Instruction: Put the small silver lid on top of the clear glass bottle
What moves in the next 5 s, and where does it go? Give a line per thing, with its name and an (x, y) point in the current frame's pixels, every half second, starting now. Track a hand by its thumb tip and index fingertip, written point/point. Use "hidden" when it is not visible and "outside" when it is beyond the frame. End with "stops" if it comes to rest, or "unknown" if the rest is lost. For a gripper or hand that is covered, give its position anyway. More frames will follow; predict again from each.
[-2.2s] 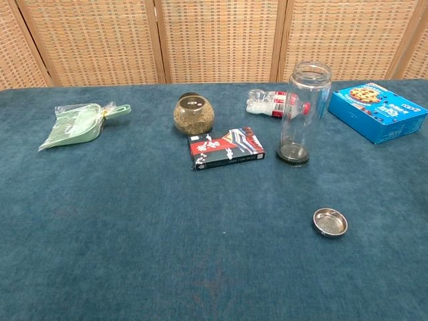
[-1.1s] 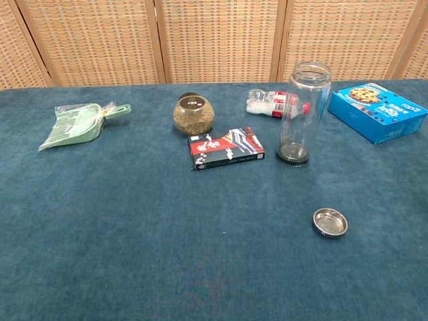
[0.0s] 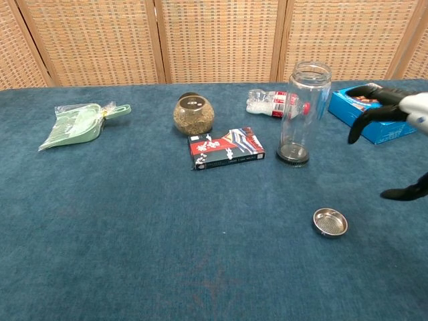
small silver lid: (330, 223) (330, 223) (330, 223) (330, 223) (330, 223) (330, 223) (330, 223) (330, 223) (331, 219) (337, 201) (361, 144)
five-fingered robot hand: (382, 195)/(350, 142) (351, 205)/(332, 175) (342, 217)/(327, 191) (337, 225)/(325, 202) (335, 223)/(326, 205) (333, 221)/(327, 208) (331, 221)/(329, 211) (330, 219)/(330, 212) (333, 214)/(333, 209) (340, 195)/(340, 190) (364, 135)/(365, 130)

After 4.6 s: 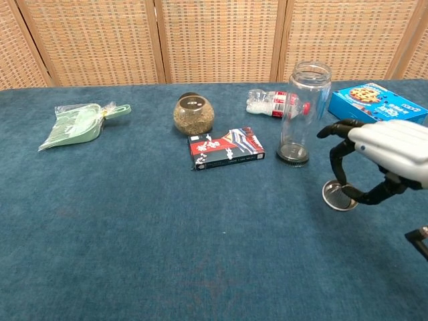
small silver lid: (340, 195) (366, 131) (349, 81) (330, 43) (310, 52) (307, 59) (311, 64) (313, 66) (312, 66) (315, 62) (316, 63)
five-fingered robot hand: (342, 189)/(343, 184) (370, 122)/(370, 116) (352, 70)/(353, 64) (332, 30)/(333, 24) (311, 41)/(312, 35) (308, 48)/(309, 43) (308, 57)/(310, 52) (311, 56)/(312, 52) (311, 56)/(312, 52) (316, 52)/(317, 48) (321, 53)/(319, 45)

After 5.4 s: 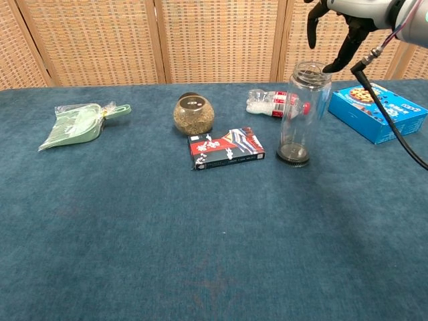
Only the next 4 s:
five-fingered robot hand: (324, 71)/(312, 47) (329, 64)/(310, 29) (338, 71)/(311, 12) (329, 85)/(301, 43) (322, 73)/(299, 48) (323, 65)/(301, 58) (321, 66)/(300, 64) (320, 74)/(300, 71) (318, 75)/(300, 71)

